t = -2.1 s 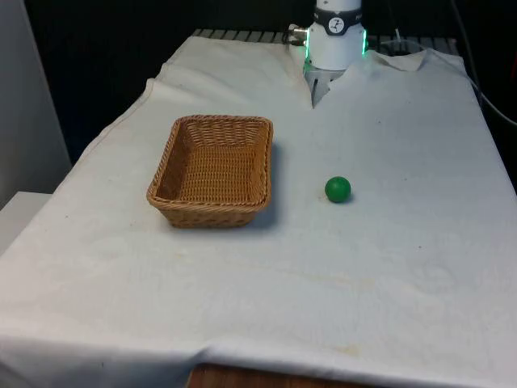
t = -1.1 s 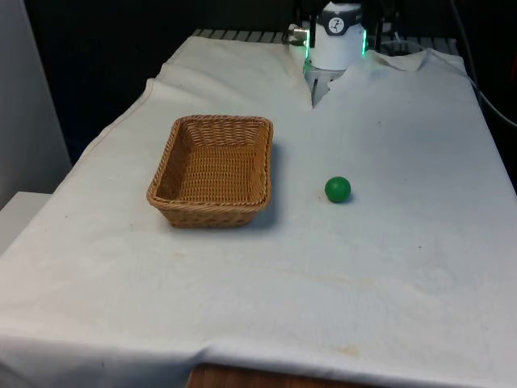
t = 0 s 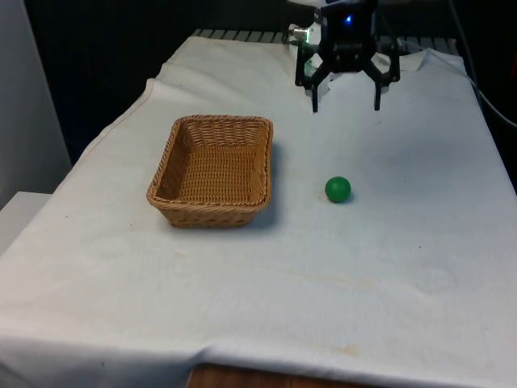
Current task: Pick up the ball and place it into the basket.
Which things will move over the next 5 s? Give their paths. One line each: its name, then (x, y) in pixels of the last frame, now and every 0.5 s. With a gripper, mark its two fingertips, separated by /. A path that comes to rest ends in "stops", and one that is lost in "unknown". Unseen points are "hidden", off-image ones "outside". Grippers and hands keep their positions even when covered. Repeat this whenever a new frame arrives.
green ball: (338, 189) (338, 189) (338, 189) (338, 189) (338, 189) (338, 189) (338, 189) (338, 189) (337, 189) (339, 174) (334, 156)
black two-finger gripper: (315, 112)/(377, 110) (315, 131)/(375, 128) (313, 147)/(372, 145) (310, 164)/(368, 163) (309, 176)/(366, 176) (309, 188)/(364, 189) (309, 190)/(364, 190) (309, 190)/(364, 190) (319, 195)/(354, 195) (323, 181)/(355, 181) (317, 163)/(350, 163)

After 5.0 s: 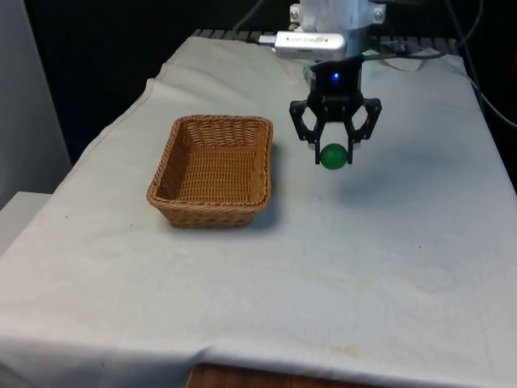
green ball: (334, 156) (308, 150) (280, 151) (251, 155) (227, 161) (206, 175) (208, 186) (212, 188) stops
black two-finger gripper: (317, 163)/(350, 163) (291, 157)/(324, 158) (263, 157)/(297, 159) (235, 161)/(267, 163) (212, 166)/(242, 169) (191, 179)/(221, 183) (186, 179)/(222, 184) (178, 169)/(228, 176) (182, 145)/(237, 150) (197, 117)/(256, 120) (219, 92)/(281, 94)

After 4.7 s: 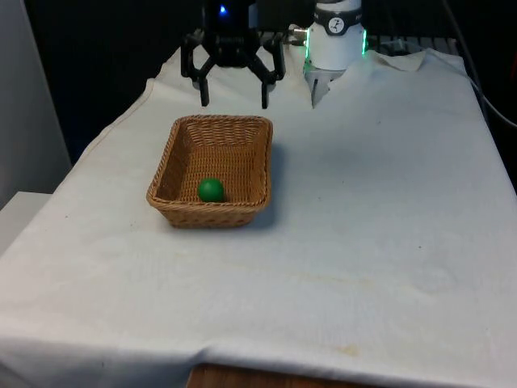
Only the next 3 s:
black two-finger gripper: (205, 105)/(265, 108) (229, 83)/(292, 85) (256, 76)/(320, 74) (281, 77)/(344, 72) (292, 75)/(355, 71) (303, 74)/(366, 69) (314, 72)/(376, 68)

